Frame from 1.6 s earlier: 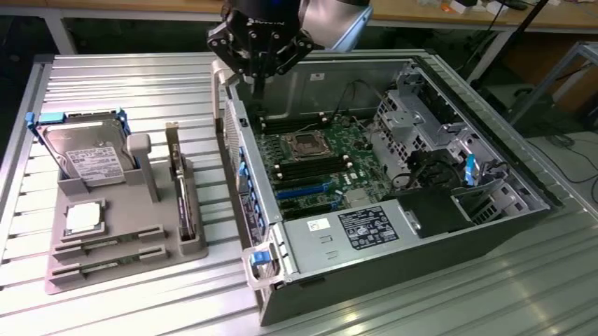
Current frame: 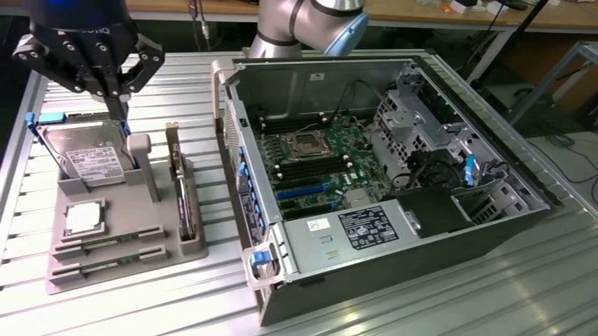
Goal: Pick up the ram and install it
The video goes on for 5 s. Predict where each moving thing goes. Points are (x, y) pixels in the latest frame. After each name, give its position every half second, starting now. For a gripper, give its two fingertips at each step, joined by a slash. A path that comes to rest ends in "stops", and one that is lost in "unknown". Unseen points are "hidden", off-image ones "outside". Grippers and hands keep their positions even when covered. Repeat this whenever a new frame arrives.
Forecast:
gripper: (126, 115)/(125, 115) (118, 133)/(118, 133) (111, 156)/(111, 156) (99, 163)/(98, 163) (99, 163)/(98, 163) (102, 169)/(101, 169) (106, 183)/(106, 183) (111, 191)/(107, 193) (118, 194)/(103, 202) (120, 200)/(104, 211) (121, 205)/(108, 218)

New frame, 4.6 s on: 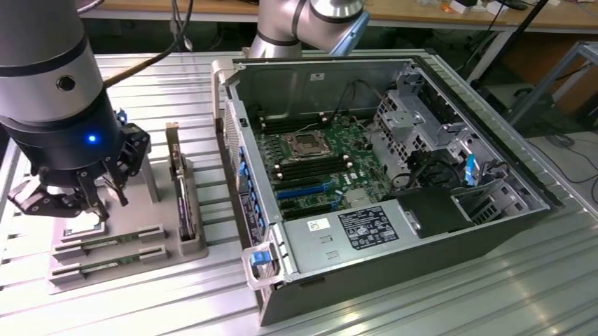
gripper: (120, 201)/(105, 212) (121, 207)/(109, 220) (121, 211)/(111, 225) (122, 216)/(114, 230) (122, 221)/(118, 236) (122, 225)/(120, 239) (118, 235)/(117, 250) (106, 247)/(105, 261) (108, 250)/(107, 264) stops

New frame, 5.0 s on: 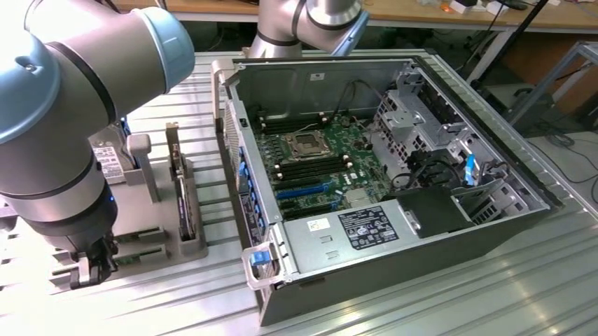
green RAM stick: (109, 264) (109, 264) (109, 264) (109, 263) (109, 263) (107, 260) (103, 251) (93, 242) (85, 232) (81, 219) (81, 204)
gripper: (109, 254)/(109, 268) (109, 254)/(109, 268) (110, 254)/(109, 268) (110, 254)/(109, 268) (110, 260)/(110, 263) (108, 258)/(108, 260) (101, 249)/(101, 251) (94, 239)/(94, 241) (87, 228)/(86, 230) (79, 214)/(78, 217) (82, 199)/(81, 202)

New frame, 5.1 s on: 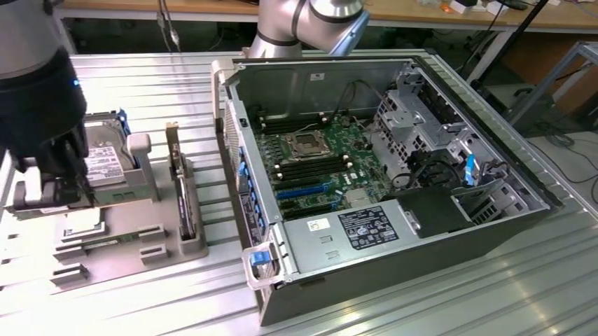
green RAM stick: (81, 201) (100, 188) (118, 176) (136, 163) (160, 155) (186, 147) (204, 141) (220, 135) (237, 129) (253, 124) (270, 119)
gripper: (87, 198)/(86, 200) (115, 190)/(114, 193) (126, 173)/(126, 176) (140, 158)/(140, 160) (159, 153)/(159, 155) (186, 144)/(186, 147) (205, 137)/(205, 140) (211, 128)/(211, 130) (227, 122)/(227, 124) (250, 119)/(250, 121) (269, 117)/(269, 119)

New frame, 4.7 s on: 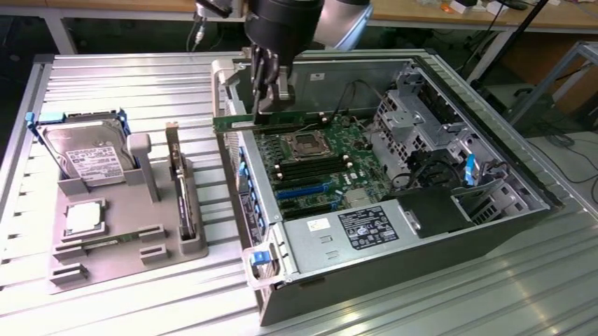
green RAM stick: (260, 121) (277, 118) (302, 115) (323, 113) (336, 111) (338, 113) (337, 116) (335, 119) (333, 128) (331, 137) (329, 143)
gripper: (258, 118)/(259, 120) (275, 116)/(275, 118) (301, 113)/(301, 115) (324, 111)/(325, 112) (338, 109)/(339, 110) (338, 109)/(339, 110) (337, 109)/(338, 111) (334, 118)/(335, 119) (333, 132)/(334, 133) (331, 138)/(331, 139) (328, 142)/(328, 144)

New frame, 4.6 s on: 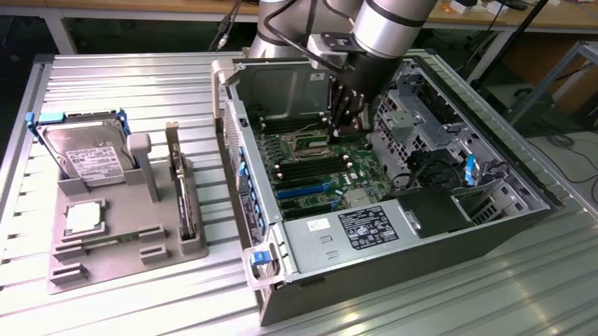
green RAM stick: (331, 139) (328, 144) (325, 148) (322, 152) (320, 157) (318, 159) (317, 162) stops
gripper: (330, 139)/(331, 140) (327, 143)/(327, 145) (322, 147)/(323, 149) (320, 148)/(320, 150) (319, 154)/(320, 156) (317, 158)/(317, 160) (316, 161)/(316, 163) stops

